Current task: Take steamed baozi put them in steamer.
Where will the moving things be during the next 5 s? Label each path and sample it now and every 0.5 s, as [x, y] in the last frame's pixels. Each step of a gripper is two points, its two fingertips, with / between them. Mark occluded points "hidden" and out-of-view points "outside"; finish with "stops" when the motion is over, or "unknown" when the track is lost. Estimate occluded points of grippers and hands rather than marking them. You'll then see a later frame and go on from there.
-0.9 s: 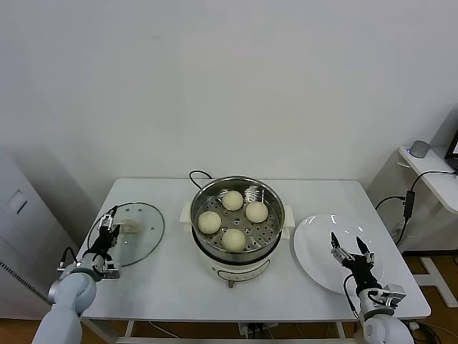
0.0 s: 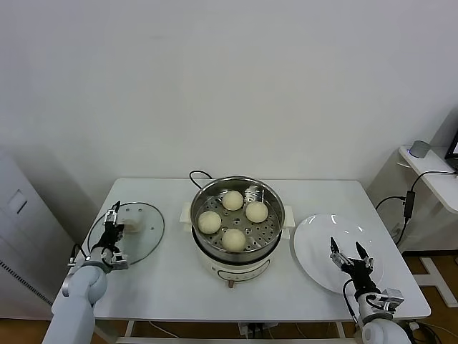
glass lid with cream handle: [126, 234] [126, 233] [126, 232] [124, 230] [136, 224] [159, 215] [182, 206] [225, 208] [245, 208] [242, 208] [238, 211]
robot's left gripper: [118, 203]/[123, 220] [119, 203]/[123, 218] [120, 211]/[122, 216] [117, 211]/[118, 213] [112, 198]/[113, 200] [121, 187]/[122, 189] [169, 178]/[169, 180] [213, 181]/[213, 183] [235, 181]/[235, 183] [235, 181]/[235, 183] [231, 185]/[231, 187]

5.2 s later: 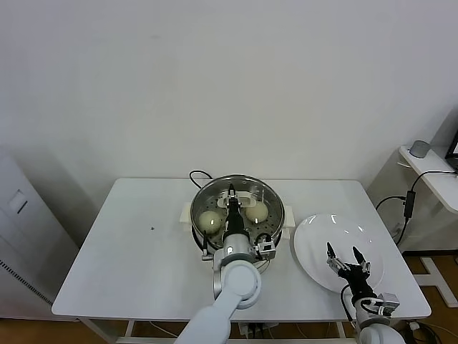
robot's left gripper: [230, 185]/[230, 187] [230, 187]/[230, 189] [231, 188]/[231, 190] [232, 189]/[233, 194] [232, 183]/[235, 201] [224, 178]/[231, 200] [194, 175]/[210, 195] [133, 208]/[163, 219] [127, 227]/[159, 233] [126, 258]/[159, 261] [131, 268]/[163, 273]
robot's right gripper: [356, 248]/[332, 243] [355, 249]/[331, 244] [355, 249]/[331, 244] [355, 249]/[331, 244] [355, 248]/[331, 243] [355, 248]/[331, 243] [348, 249]/[324, 245] [341, 248]/[316, 248] [338, 260]/[312, 260] [339, 266]/[311, 266] [340, 267]/[312, 268]

